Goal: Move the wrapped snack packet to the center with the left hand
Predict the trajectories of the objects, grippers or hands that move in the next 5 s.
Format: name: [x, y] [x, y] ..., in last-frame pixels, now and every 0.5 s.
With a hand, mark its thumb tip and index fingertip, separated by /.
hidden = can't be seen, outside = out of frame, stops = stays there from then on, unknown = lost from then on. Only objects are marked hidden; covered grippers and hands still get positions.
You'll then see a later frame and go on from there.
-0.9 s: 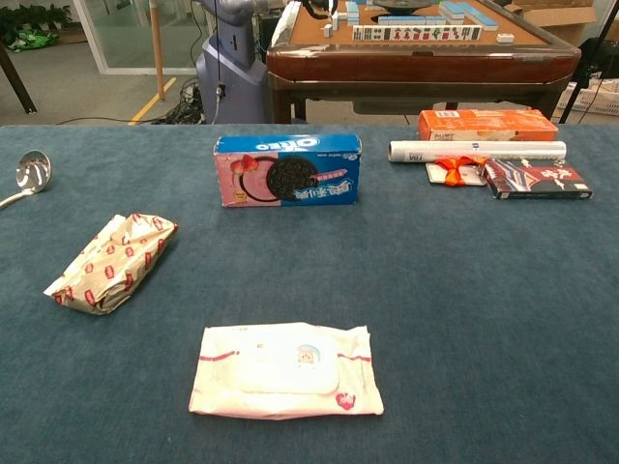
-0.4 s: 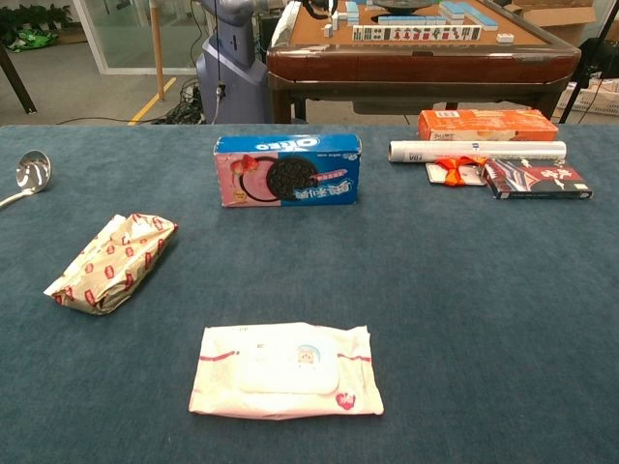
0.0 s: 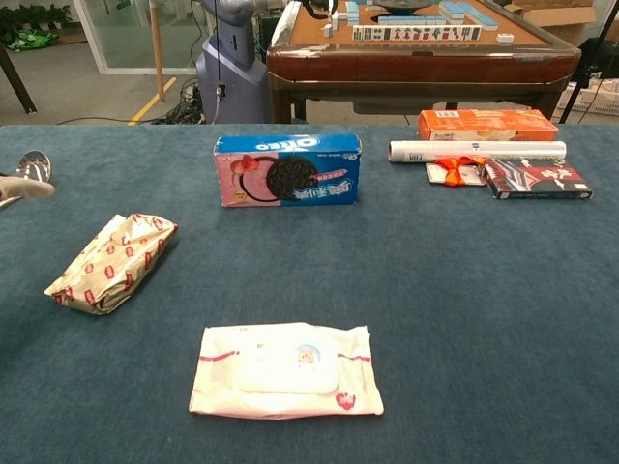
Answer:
gold snack packet with red logos: [112, 264] [112, 264] [112, 264] [128, 263] [166, 262] [189, 261] [221, 266] [246, 269] [262, 264] [267, 261] [267, 260]
left robot hand: [0, 289]/[53, 190] [66, 274]/[118, 173] [80, 260]/[134, 170] [107, 268]/[164, 181] [149, 270]/[203, 179] [180, 272]/[194, 222] [215, 274]/[208, 250] [247, 282]/[238, 257] [274, 278]/[259, 263] [280, 273]/[267, 246] [211, 250]/[204, 213]

